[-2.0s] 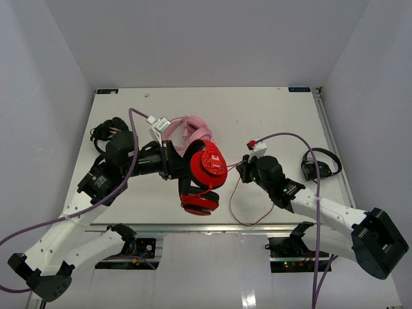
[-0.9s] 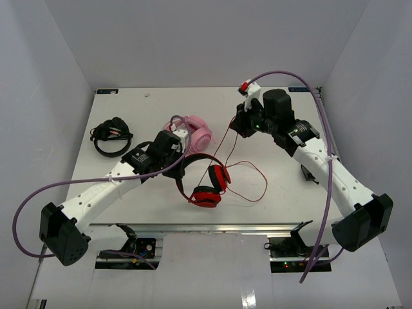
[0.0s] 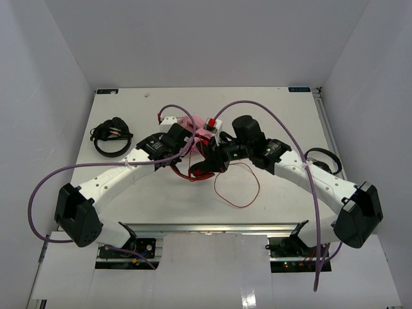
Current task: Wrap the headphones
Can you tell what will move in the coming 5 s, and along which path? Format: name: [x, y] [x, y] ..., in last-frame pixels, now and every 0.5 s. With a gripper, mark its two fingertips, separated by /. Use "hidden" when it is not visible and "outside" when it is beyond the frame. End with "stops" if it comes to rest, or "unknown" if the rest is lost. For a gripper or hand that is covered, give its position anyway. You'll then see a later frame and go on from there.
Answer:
red headphones with cable: [196, 159] [194, 151] [188, 135] [189, 138] [196, 159] [199, 177] [202, 179] [207, 171] [205, 161] [203, 151] [203, 145]
robot's left gripper: [167, 157]/[168, 157] [164, 155]/[166, 155] [161, 146]/[162, 146] [166, 149]/[167, 148] [176, 159]/[177, 159] [180, 170]/[182, 170] [180, 172]/[181, 172] [179, 160]/[180, 161] [176, 151]/[178, 151] stops
robot's right gripper: [199, 168]/[199, 168] [195, 188]/[195, 188] [197, 194]/[197, 194] [200, 189]/[200, 189] [205, 183]/[205, 183] [219, 172]/[219, 172] [226, 134]/[226, 134] [226, 134]/[226, 134] [219, 159]/[219, 159] [208, 181]/[208, 181] [198, 188]/[198, 188]

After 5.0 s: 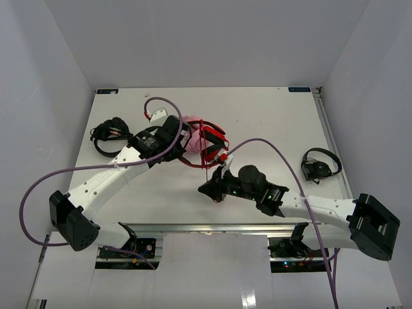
red headphones with cable: [203, 144] [201, 143] [200, 141] [197, 135] [198, 135] [200, 143] [205, 164] [204, 171] [202, 167] [201, 160] [205, 154]
robot's left gripper: [175, 151]/[176, 151] [173, 151]/[174, 150] [172, 151]/[174, 150] [170, 148]/[171, 147] [172, 149]/[173, 148] [177, 151]/[178, 151] [185, 161]/[186, 161] [181, 158]/[182, 158] [177, 154]/[178, 154] [175, 147]/[177, 147] [178, 139]/[179, 140]
robot's right gripper: [198, 188]/[198, 188] [197, 189]/[197, 189] [196, 191]/[196, 191] [202, 198]/[202, 198] [202, 200]/[202, 200] [206, 197]/[206, 197] [214, 186]/[214, 186] [226, 143]/[226, 143] [226, 146]/[226, 146] [223, 139]/[223, 139] [220, 139]/[220, 139]

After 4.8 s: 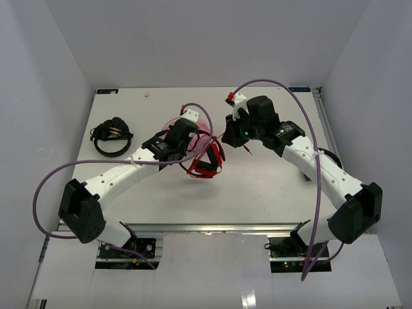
red headphones with cable: [203, 155] [208, 153] [208, 155] [207, 153] [207, 151] [208, 150] [208, 148] [208, 146] [209, 145] [207, 144] [206, 143]
robot's left gripper: [175, 143]/[176, 143] [181, 144]/[182, 145] [182, 160]/[183, 159] [180, 162]/[182, 161] [183, 159]/[184, 158] [182, 155]/[184, 155] [182, 154]/[183, 153] [182, 153]/[183, 152] stops
robot's right gripper: [222, 139]/[222, 139] [215, 145]/[215, 145] [213, 156]/[213, 156] [210, 155]/[210, 155] [209, 156]/[211, 155] [208, 154]/[213, 152] [207, 154]/[214, 152] [208, 155]/[216, 152] [215, 154]/[218, 153] [214, 150]/[220, 148] [208, 147]/[215, 144]

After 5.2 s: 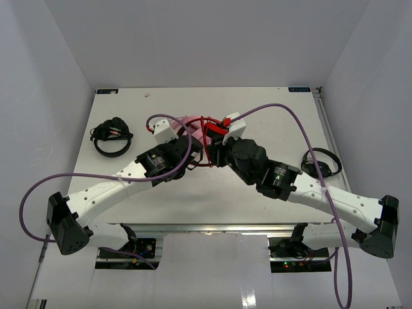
red headphones with cable: [205, 143] [205, 144] [206, 145] [206, 146] [207, 146] [209, 146] [220, 155] [233, 162] [244, 162] [250, 164] [250, 164]
robot's left gripper: [180, 151]/[181, 150] [180, 152]/[181, 151] [180, 152]/[181, 151] [179, 154]/[181, 153] [180, 154]/[181, 153] [181, 153]/[183, 153] [193, 159]/[195, 159] [208, 166]/[209, 165] [221, 163]/[222, 163] [226, 163]/[227, 163] [225, 164]/[230, 164]
robot's right gripper: [206, 145]/[214, 142] [204, 141]/[210, 138] [205, 144]/[206, 143] [205, 147]/[206, 147] [205, 148]/[208, 147] [214, 146]/[224, 143] [243, 158]/[253, 155] [252, 165]/[263, 163] [249, 170]/[260, 169] [255, 168]/[266, 167] [257, 168]/[268, 167]

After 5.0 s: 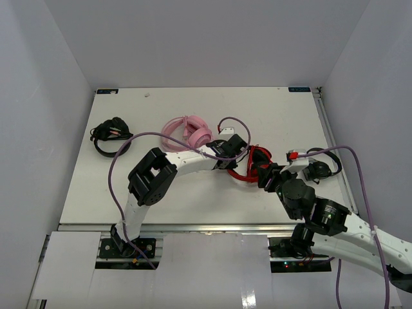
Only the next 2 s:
robot's left gripper: [225, 164]/[230, 164] [221, 164]/[234, 164] [213, 147]/[235, 147] [186, 167]/[205, 174] [182, 174]/[199, 182]
robot's right gripper: [257, 168]/[268, 167] [257, 168]/[269, 167] [252, 171]/[267, 168] [246, 180]/[267, 175] [249, 182]/[269, 177]

